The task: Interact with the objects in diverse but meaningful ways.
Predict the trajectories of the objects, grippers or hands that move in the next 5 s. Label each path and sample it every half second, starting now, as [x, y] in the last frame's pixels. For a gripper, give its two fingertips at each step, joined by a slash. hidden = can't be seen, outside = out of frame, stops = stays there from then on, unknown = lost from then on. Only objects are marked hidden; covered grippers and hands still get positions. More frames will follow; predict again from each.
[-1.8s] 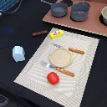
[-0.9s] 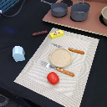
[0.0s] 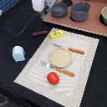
brown sausage: [40, 33] [40, 33] [40, 33] [40, 33] [40, 33] [40, 33] [40, 32] [41, 31] [43, 29] [48, 27] [52, 28]
gripper: [42, 12]/[48, 4] [44, 22]/[47, 14] [44, 27]/[44, 19] [43, 32]/[43, 23] [40, 35]/[40, 26] [40, 35]/[38, 27] [39, 35]/[39, 31] [39, 34]/[39, 32] [41, 28]/[41, 27] [47, 24]/[46, 23] [51, 27]/[51, 26]

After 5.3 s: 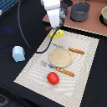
brown sausage: [54, 27] [58, 30] [62, 33] [66, 36] [69, 38] [71, 40] [71, 39] stops
gripper: [53, 26]/[53, 24] [56, 32]/[56, 30] [60, 38]/[59, 36] [65, 36]/[65, 34] [70, 37]/[69, 35] [71, 38]/[70, 36] [74, 32]/[71, 25] [73, 30]/[70, 21] [70, 28]/[73, 19] [67, 33]/[73, 23] [56, 48]/[65, 37]

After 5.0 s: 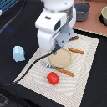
gripper: [56, 48]/[65, 37] [46, 61]/[57, 49] [48, 70]/[61, 58] [48, 76]/[61, 64] [45, 83]/[58, 72] [49, 81]/[61, 70] [51, 80]/[59, 71] [52, 79]/[59, 73] [57, 74]/[66, 67] [63, 56]/[71, 49] [70, 48]/[76, 41]

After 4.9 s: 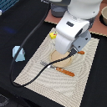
red tomato: hidden hidden hidden hidden [67, 53] [66, 55] [66, 56] [67, 56] [67, 57] stops
gripper: [69, 47]/[75, 41] [69, 52]/[75, 45] [67, 54]/[71, 47] [66, 55]/[70, 48] [67, 55]/[69, 48] [66, 58]/[67, 50] [72, 57]/[72, 46] [78, 45]/[78, 31] [79, 34]/[75, 21] [77, 31]/[72, 19] [75, 31]/[70, 19]

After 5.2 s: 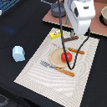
yellow butter box: [57, 34] [57, 34] [57, 34] [57, 34] [57, 34] [57, 34] [57, 34] [57, 34] [58, 33] [58, 24] [53, 31]
gripper: [73, 32]/[68, 21] [68, 35]/[64, 24] [64, 36]/[61, 25] [61, 35]/[57, 25] [57, 33]/[53, 23] [57, 36]/[53, 26] [56, 37]/[53, 28] [55, 35]/[54, 30] [56, 33]/[55, 29] [56, 24]/[55, 20] [53, 29]/[53, 25]

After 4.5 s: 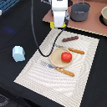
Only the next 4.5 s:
yellow butter box: [58, 24] [53, 31] [48, 37] [46, 42] [44, 47] [43, 51] stops
gripper: [56, 24]/[55, 20] [53, 29]/[53, 25] [46, 36]/[47, 32] [46, 39]/[46, 35] [43, 45]/[43, 41] [39, 52]/[40, 46] [40, 53]/[42, 42] [32, 42]/[35, 31] [26, 40]/[28, 29] [19, 45]/[21, 33]

